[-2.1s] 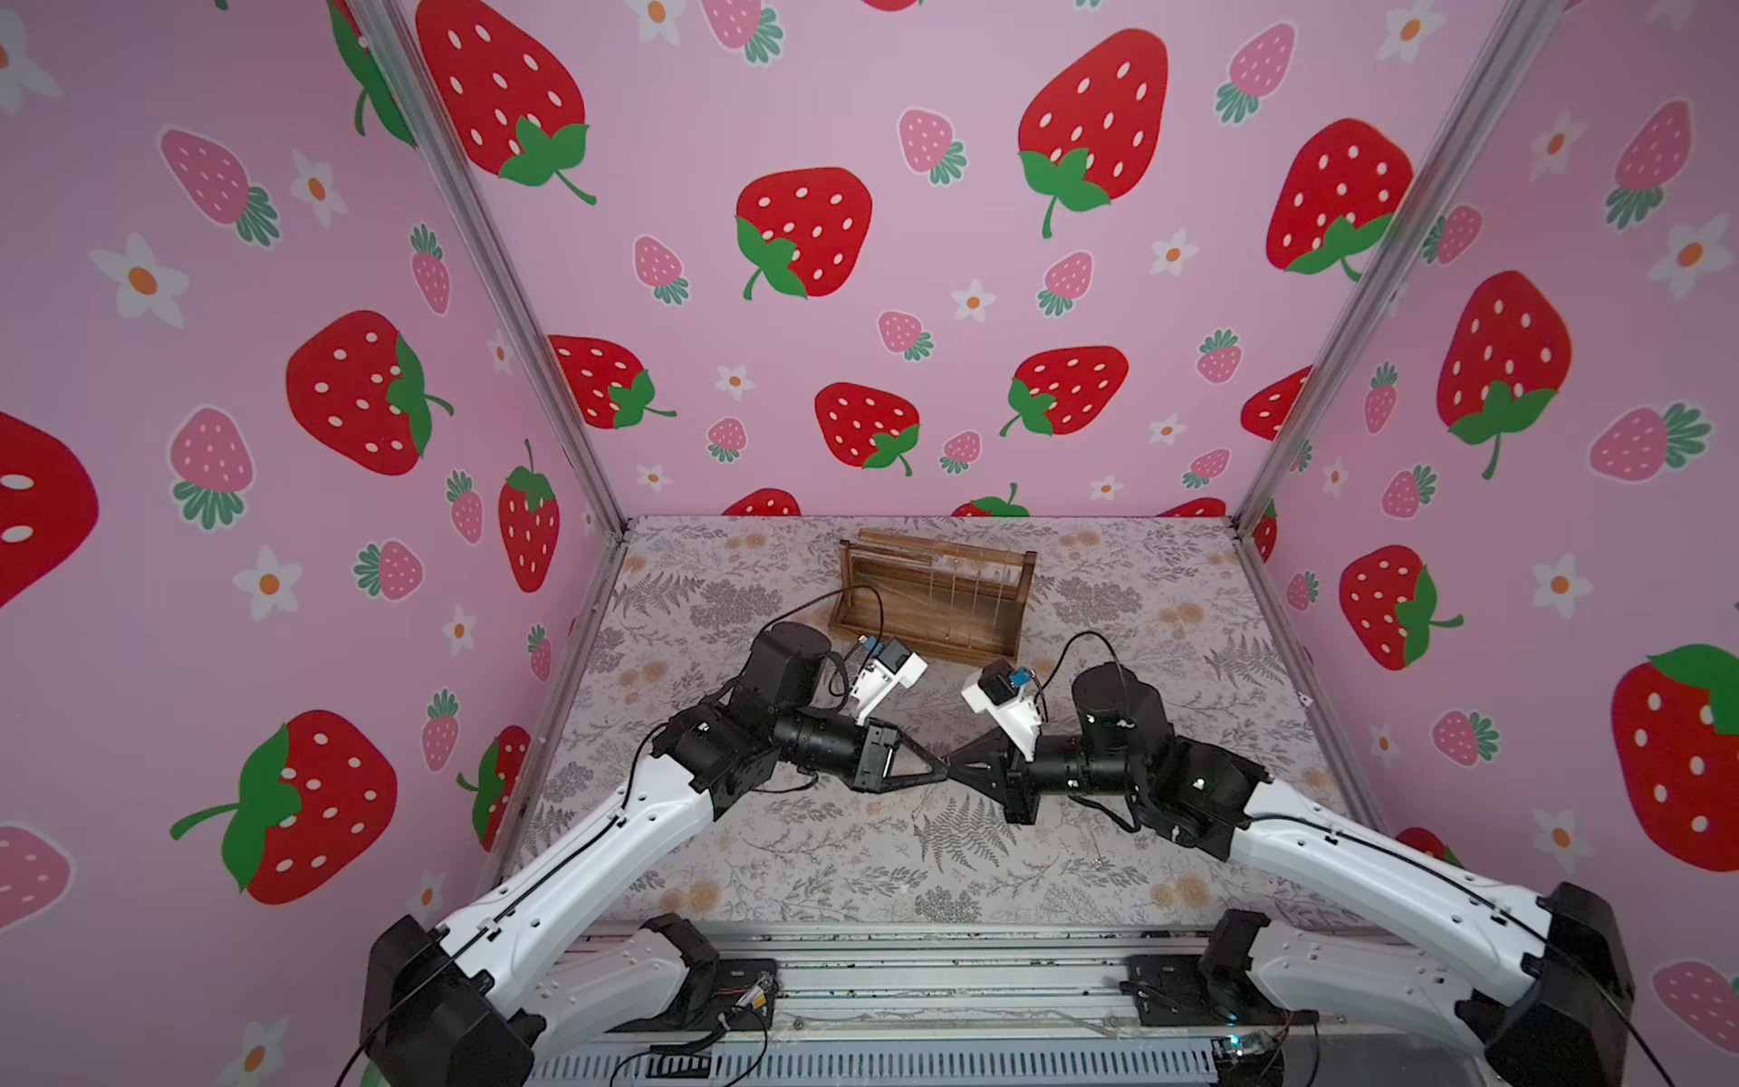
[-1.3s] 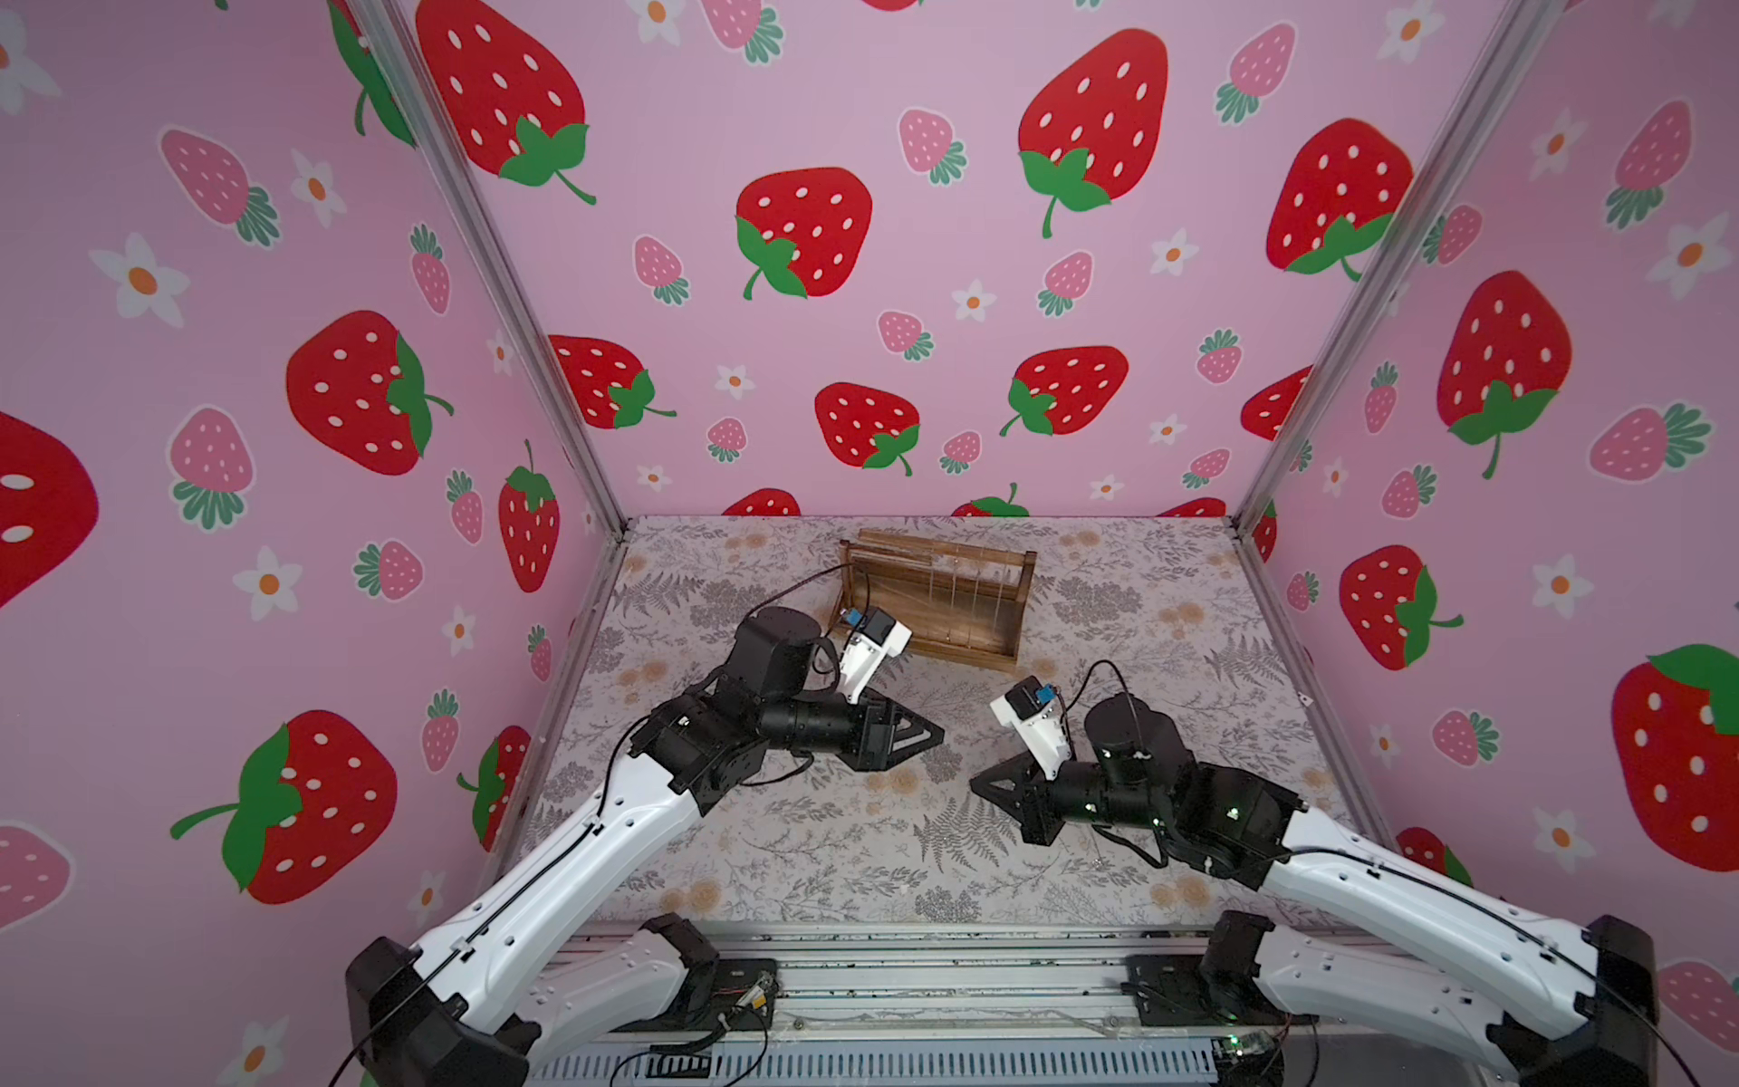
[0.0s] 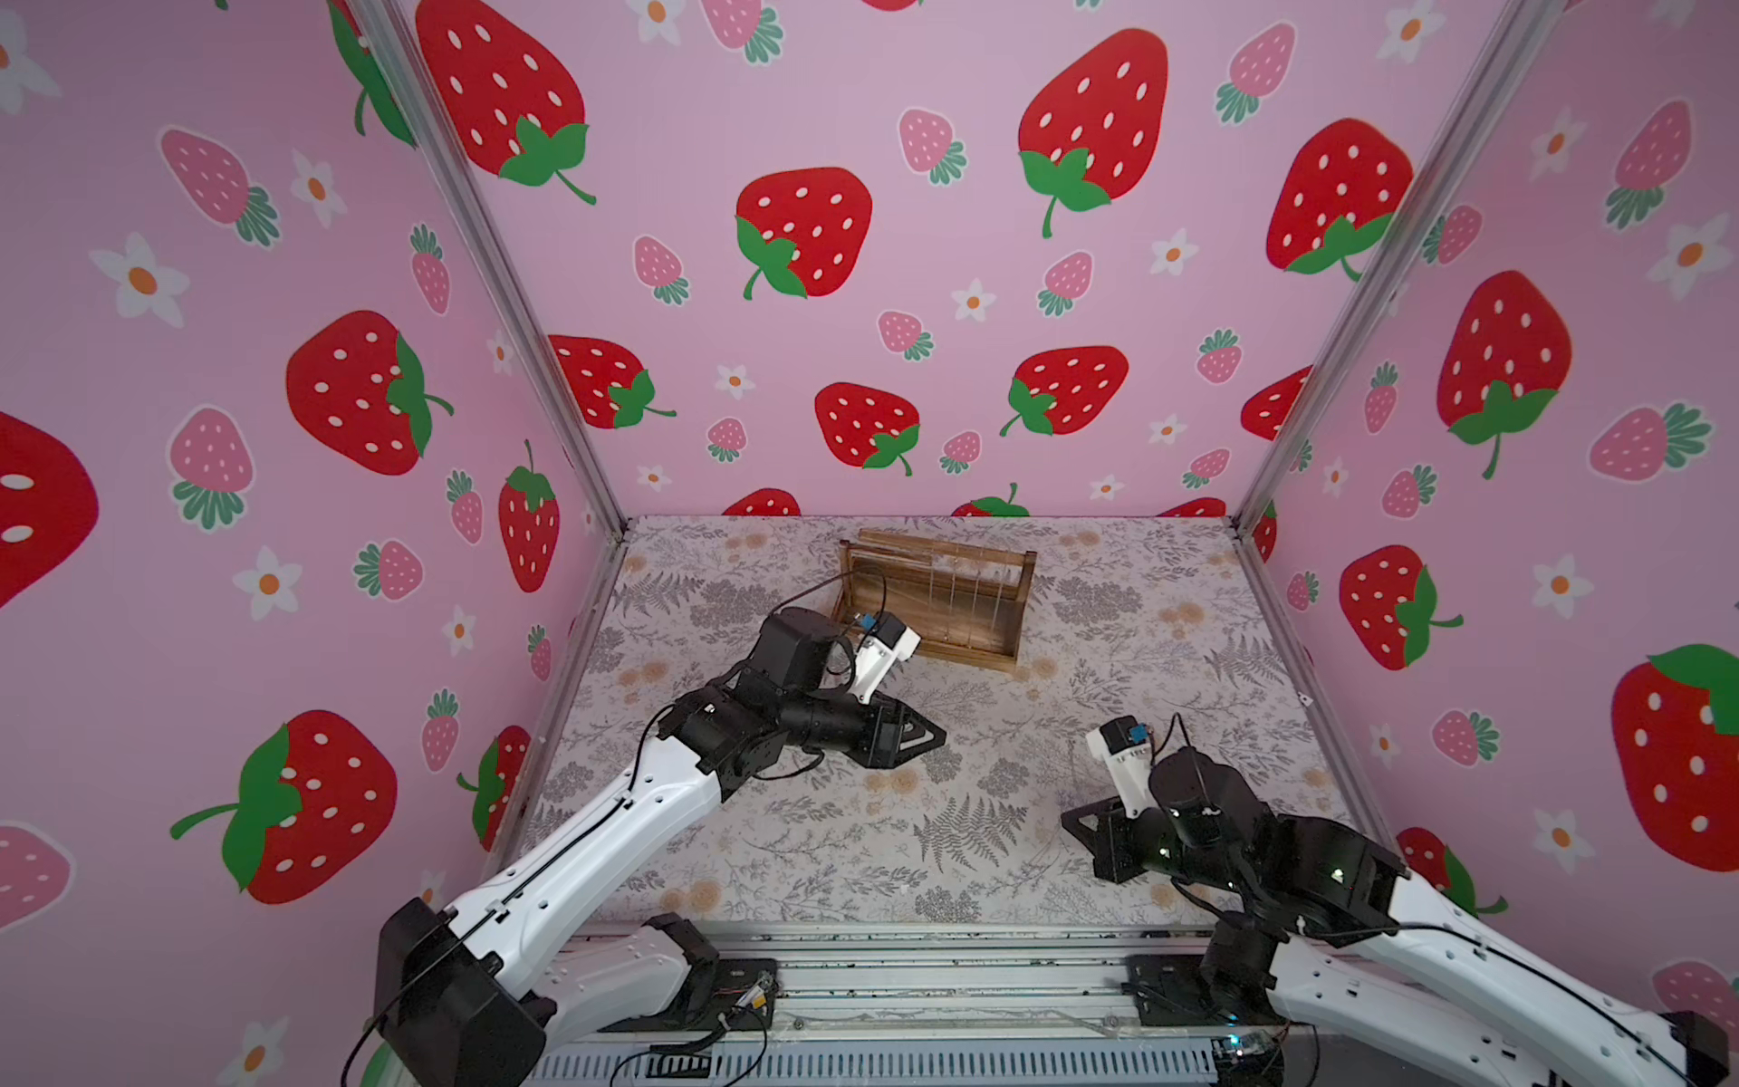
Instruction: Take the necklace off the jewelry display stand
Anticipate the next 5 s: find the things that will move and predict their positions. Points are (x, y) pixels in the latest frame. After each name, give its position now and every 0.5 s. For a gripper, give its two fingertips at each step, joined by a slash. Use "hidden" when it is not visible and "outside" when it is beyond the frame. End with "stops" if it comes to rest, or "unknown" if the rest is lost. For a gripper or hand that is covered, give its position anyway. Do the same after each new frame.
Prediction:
thin chain necklace: (1049, 859) (1059, 862) (1068, 863) (1074, 861) (1077, 860) (1077, 857) (1065, 851) (1047, 841) (1038, 829) stops
robot's right gripper: (1063, 821)/(1063, 821) (1074, 830)/(1074, 830) (1094, 823)/(1095, 823) (1112, 822)/(1112, 822) (1121, 816)/(1121, 816) (1124, 813)/(1124, 813) (1099, 801)/(1100, 801) (1064, 781)/(1065, 781) (1043, 766)/(1043, 766) stops

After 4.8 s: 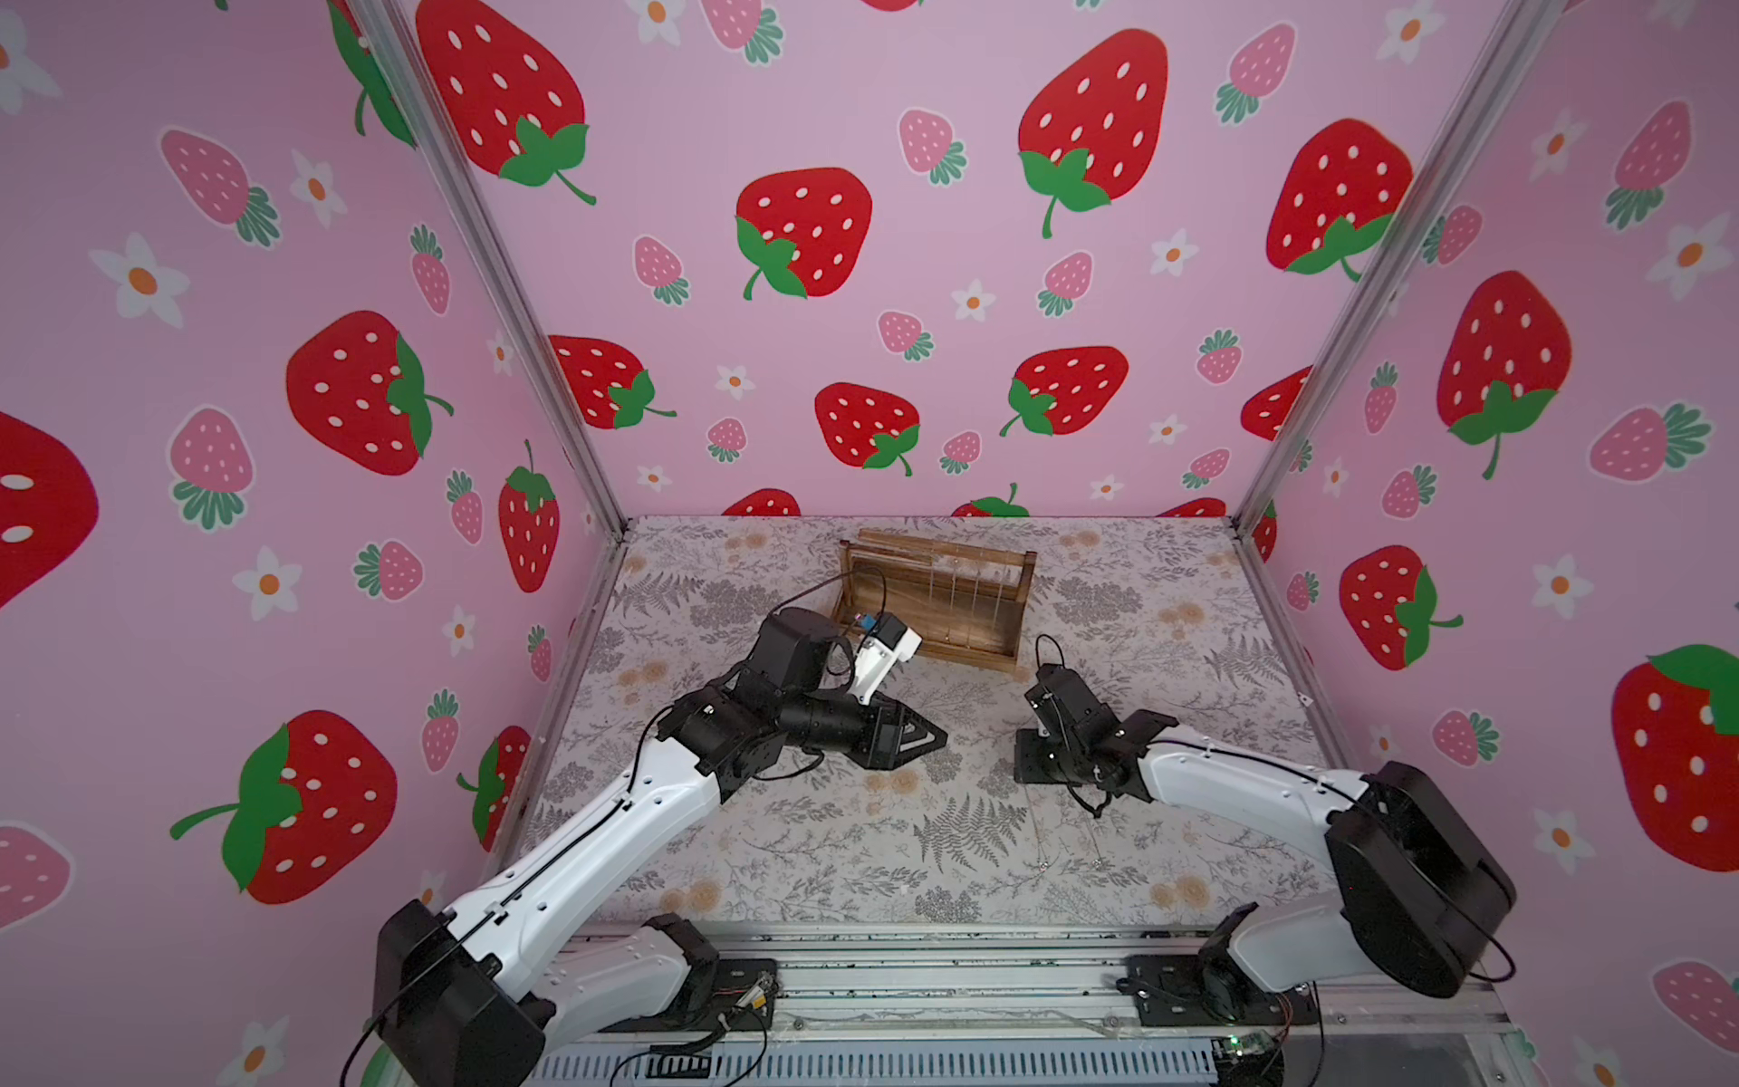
robot's right gripper: (1036, 756)/(1036, 756) (1039, 756)/(1040, 756) (1034, 752)/(1045, 753) (1036, 747)/(1040, 747) (1030, 747)/(1039, 747) (1025, 749)/(1043, 751) (1012, 753)/(1027, 753) (988, 760)/(1001, 760) (1010, 760)/(1025, 760) (1009, 756)/(1026, 756) (1024, 795)/(1045, 791)

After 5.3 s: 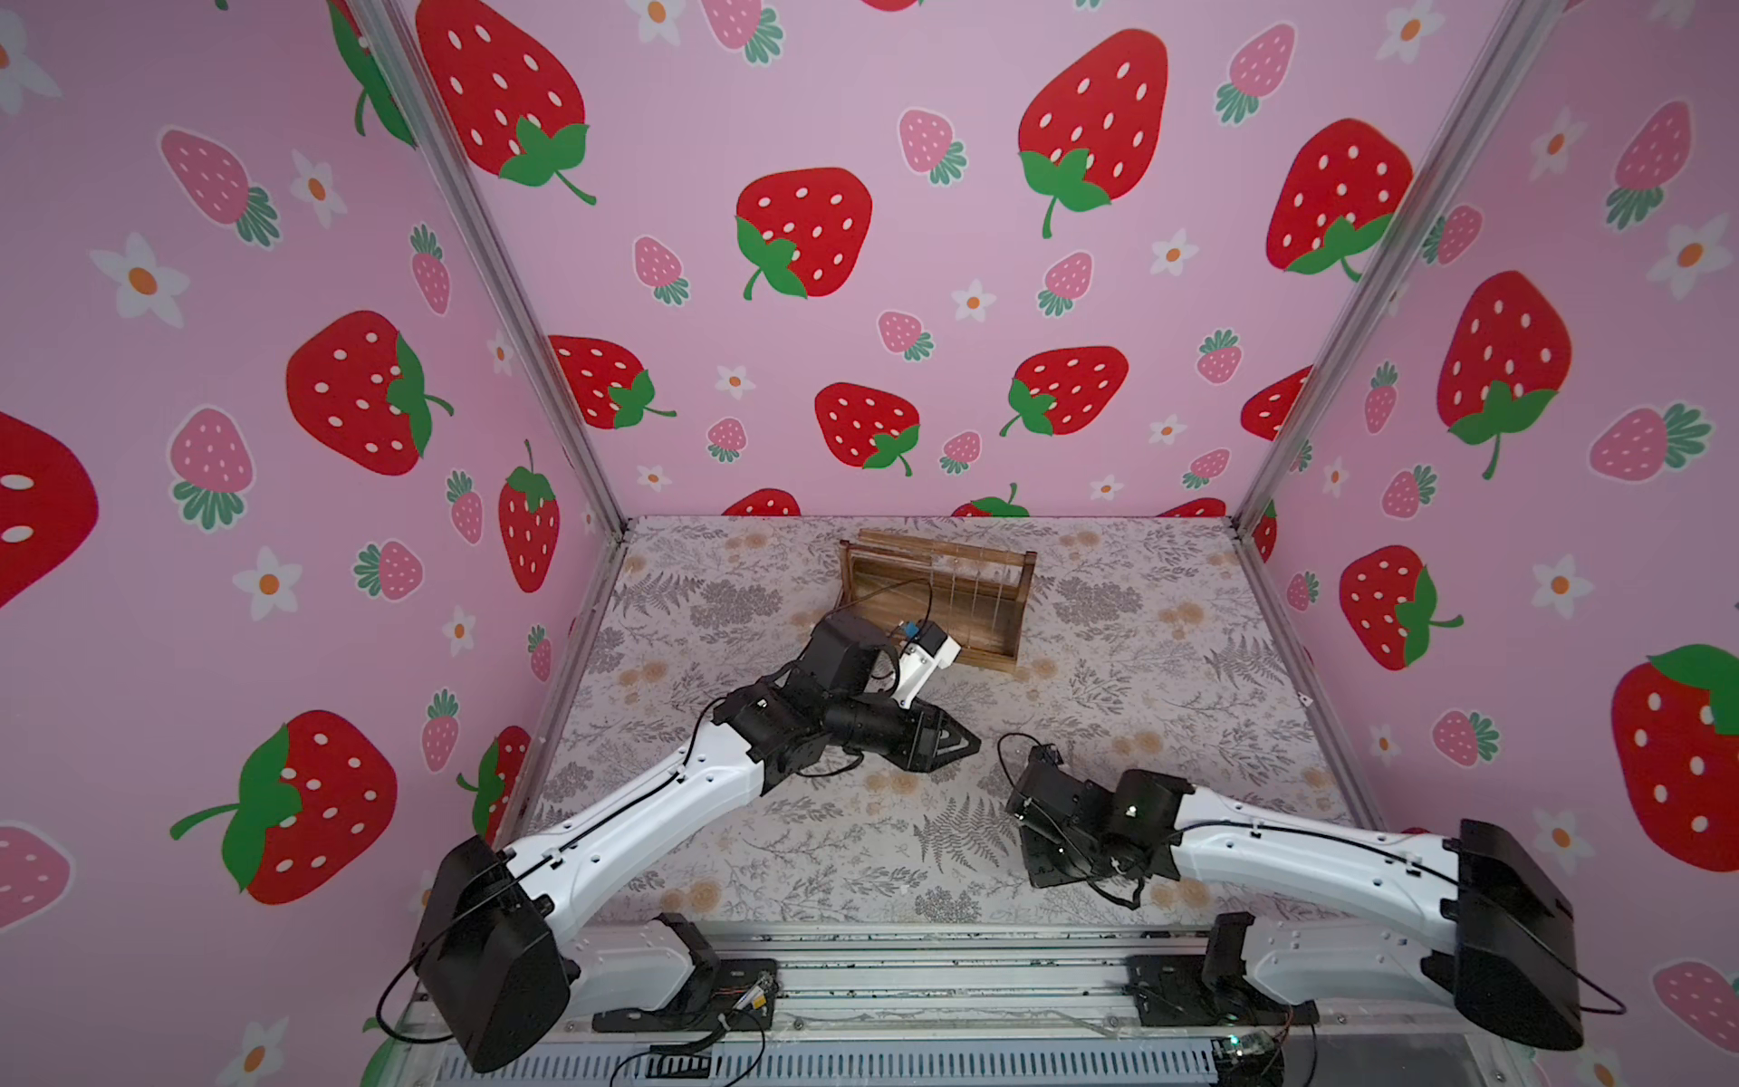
robot's left gripper: (963, 738)/(978, 746) (957, 742)/(972, 751) (955, 745)/(970, 754) (955, 746)/(970, 754) (955, 746)/(970, 754) (955, 746)/(969, 754) (955, 745)/(970, 754) (956, 746)/(970, 755) (953, 750)/(968, 759) (952, 748)/(968, 758) (936, 692)/(954, 696)
robot's right gripper: (1044, 850)/(1070, 845) (1054, 840)/(1073, 839) (1053, 836)/(1068, 835) (1054, 831)/(1068, 831) (1050, 839)/(1072, 837) (1053, 841)/(1061, 840) (1055, 848)/(1059, 847) (1058, 854)/(1061, 854) (1062, 864)/(1067, 863) (1059, 856)/(1083, 854) (1120, 712)/(1155, 717)

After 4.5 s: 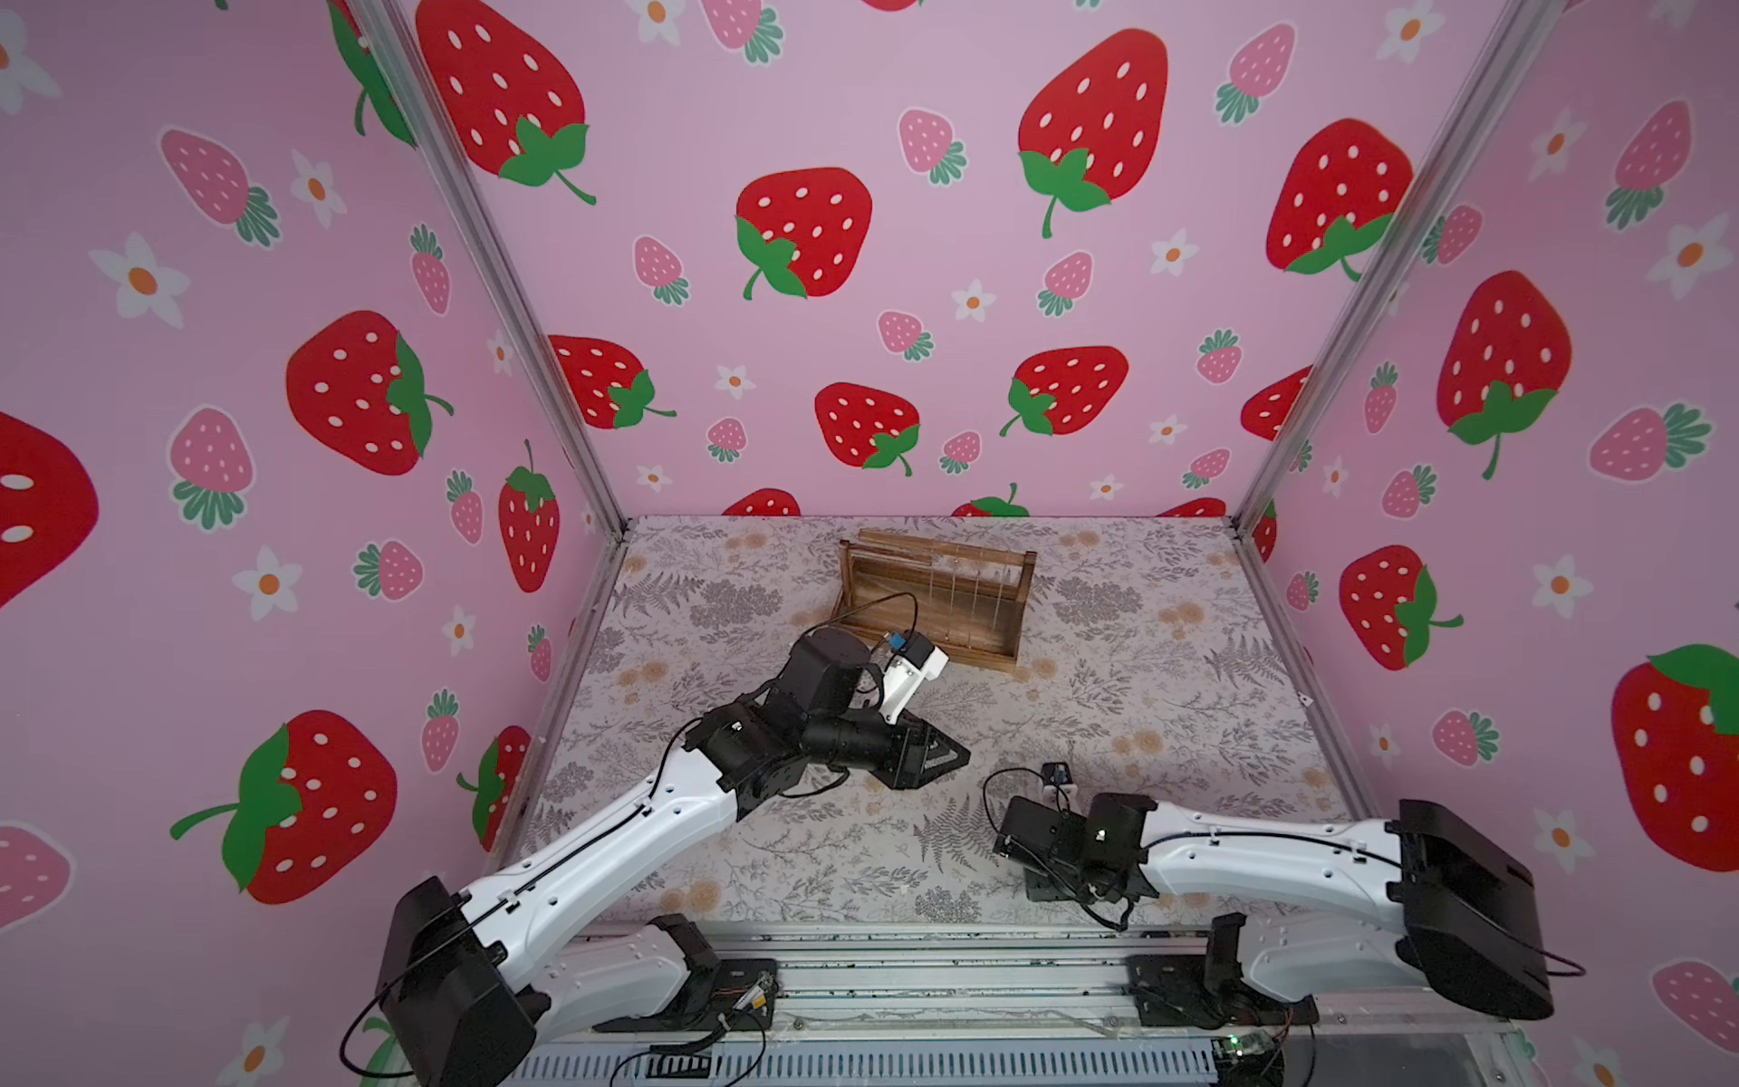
robot's left gripper: (952, 748)/(968, 758) (936, 692)/(954, 696) (921, 591)/(938, 591) (928, 563)/(934, 564) (924, 579)/(924, 579) (923, 595)/(923, 595) (925, 616)/(925, 616) (923, 600)/(938, 602) (927, 571)/(936, 572) stops
robot's right gripper: (1059, 856)/(1083, 854) (1120, 712)/(1155, 717) (1083, 741)/(1114, 742) (1082, 740)/(1112, 742) stops

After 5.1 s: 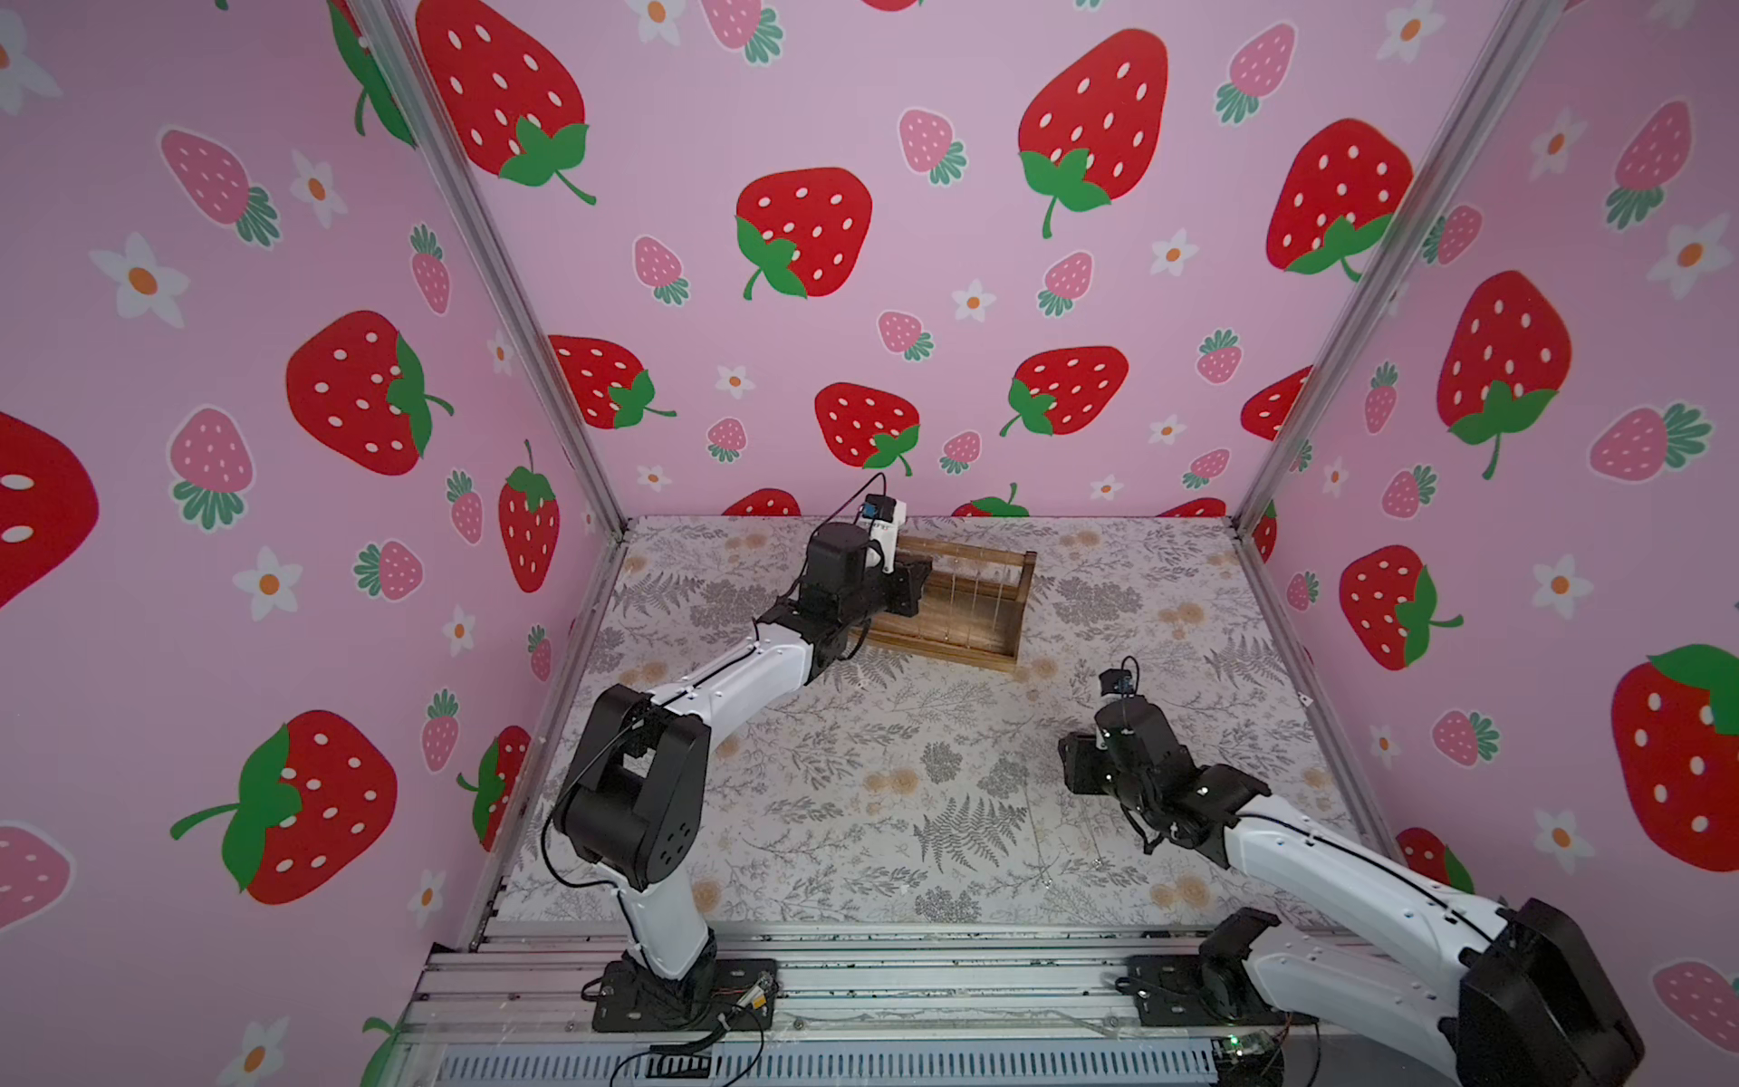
thin chain necklace: (929, 587) (924, 598) (897, 607) (871, 616) (845, 625) (869, 701) (899, 776) (905, 797) (905, 805) (905, 813) (929, 819)
robot's left gripper: (926, 564)/(932, 565) (926, 574)/(930, 575) (914, 568)/(914, 568) (865, 526)/(865, 526) (831, 568)/(831, 568) (872, 641)/(872, 641) (905, 730)/(905, 730) (911, 743)/(911, 743) (915, 747)/(915, 747) (913, 745)/(913, 745) (899, 738)/(914, 747)
robot's right gripper: (1071, 746)/(1100, 748) (1071, 746)/(1100, 748) (1071, 746)/(1100, 748) (1070, 747)/(1100, 748) (1046, 748)/(1076, 746) (973, 726)/(992, 703) (940, 757)/(949, 725) (920, 760)/(925, 732) (905, 768)/(908, 745) (906, 762)/(906, 762) (909, 752)/(909, 752)

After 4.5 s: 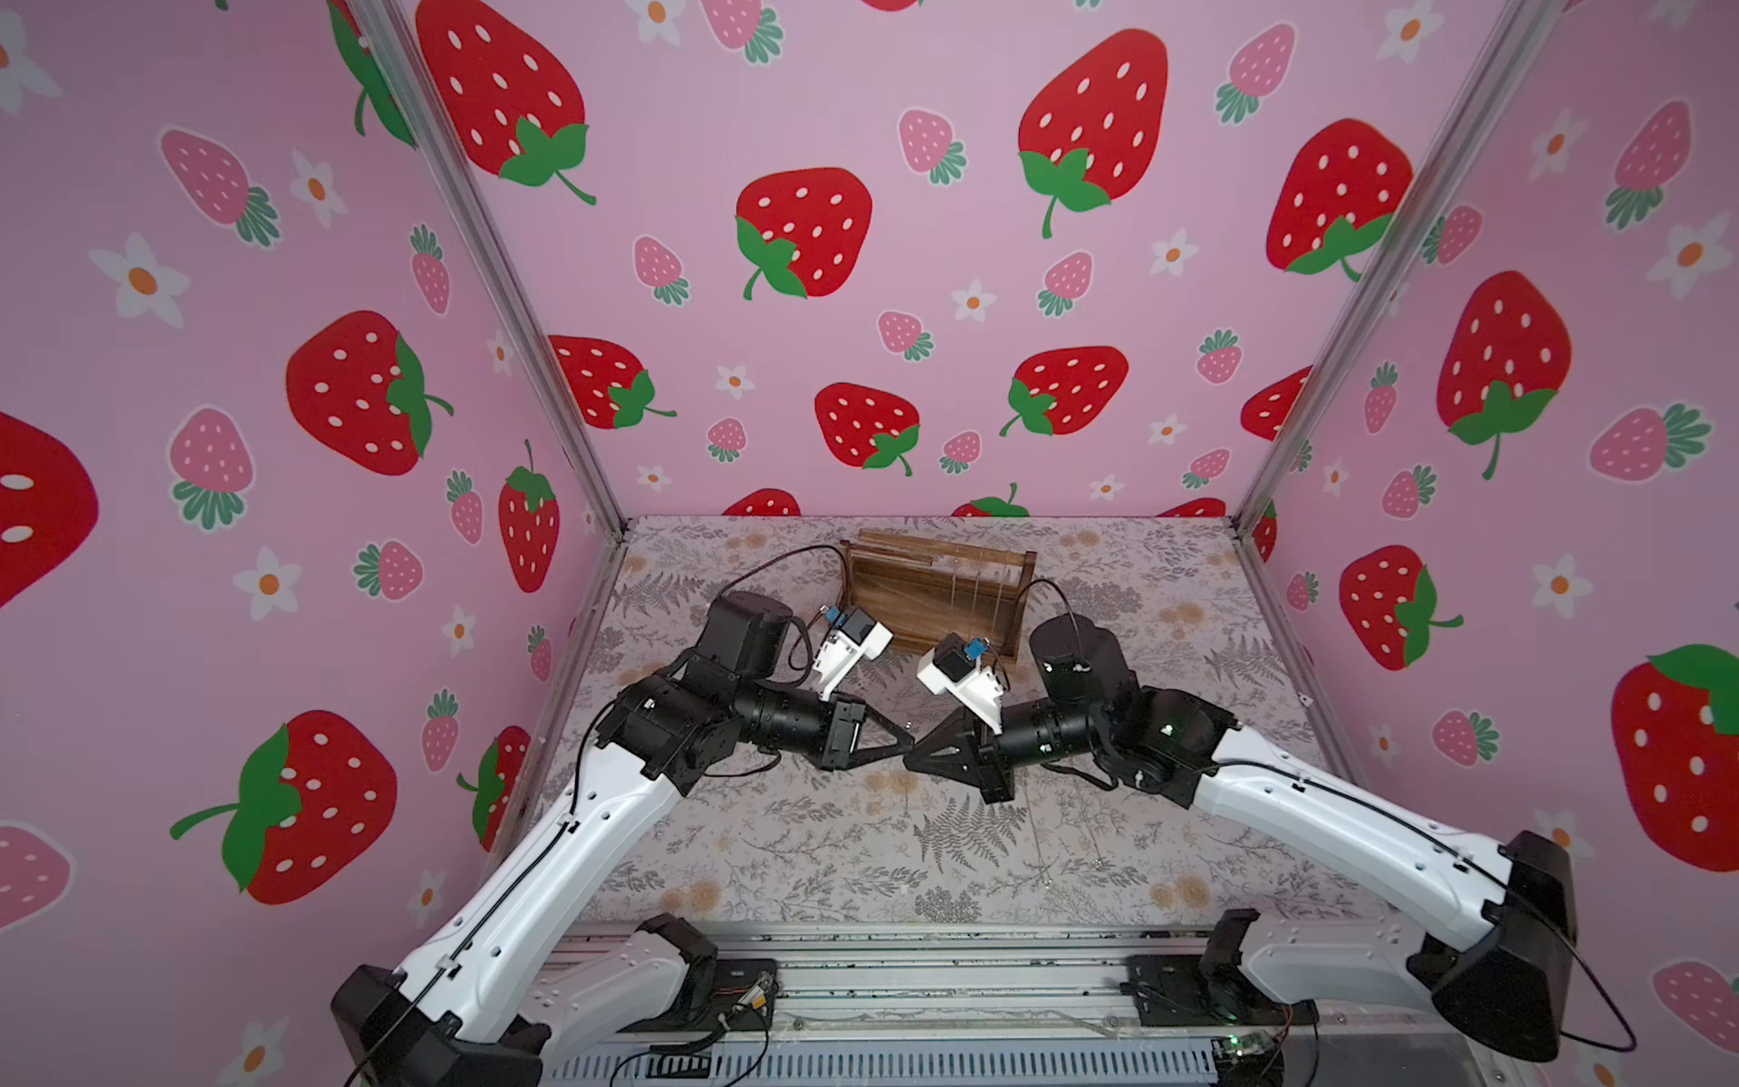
thin chain necklace: (905, 813) (929, 819) (954, 825) (978, 832) (1000, 849) (1011, 867) (1013, 867) (1005, 859) (1000, 839) (996, 819) (995, 813)
robot's left gripper: (913, 745)/(913, 745) (899, 738)/(914, 747) (881, 708)/(898, 718) (884, 697)/(902, 705) (888, 693)/(906, 701) (891, 695)/(909, 702) stops
robot's right gripper: (906, 762)/(906, 762) (909, 752)/(909, 752) (936, 766)/(937, 766) (982, 783)/(983, 782) (1013, 806)/(1013, 806) (1023, 825)/(1023, 825) (1025, 826)/(1026, 826) (1009, 815)/(1009, 815) (997, 773)/(997, 773) (986, 750)/(986, 750) (986, 746)/(987, 746)

